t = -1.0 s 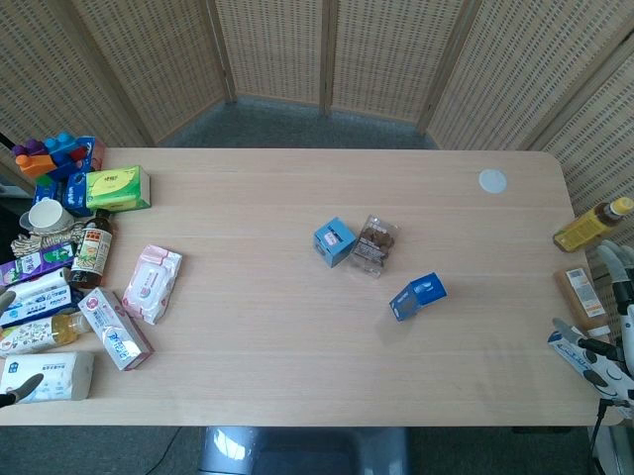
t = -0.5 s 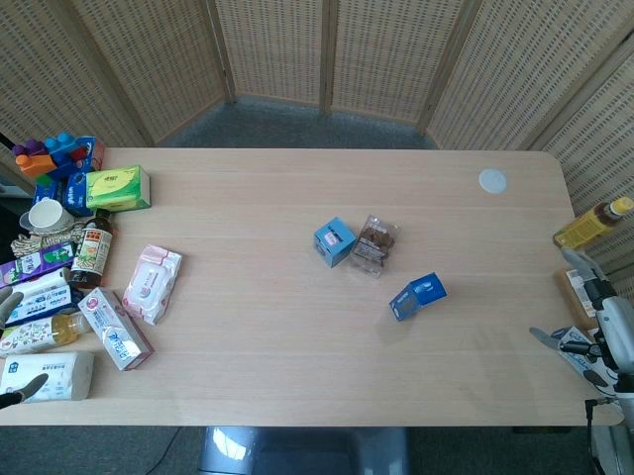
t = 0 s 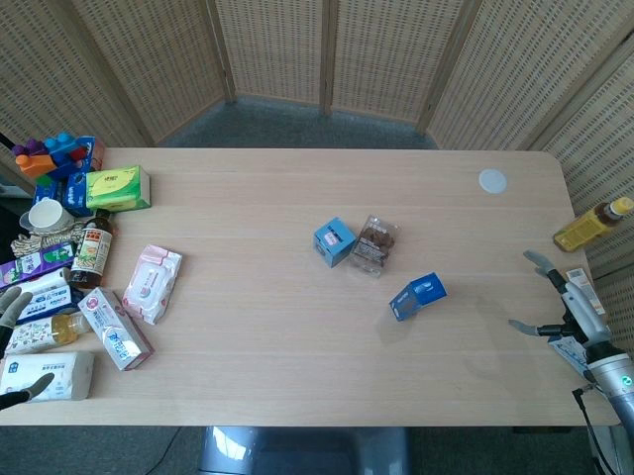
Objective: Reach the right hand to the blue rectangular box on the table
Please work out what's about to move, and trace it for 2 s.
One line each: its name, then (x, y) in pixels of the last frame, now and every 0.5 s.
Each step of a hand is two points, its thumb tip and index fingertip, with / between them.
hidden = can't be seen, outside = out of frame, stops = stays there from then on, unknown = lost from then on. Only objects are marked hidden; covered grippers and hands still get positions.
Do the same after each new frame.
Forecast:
right robot hand: (509, 321)/(524, 253) (481, 324)/(490, 260) (452, 326)/(454, 263) (436, 316)/(439, 256) (425, 311)/(428, 255)

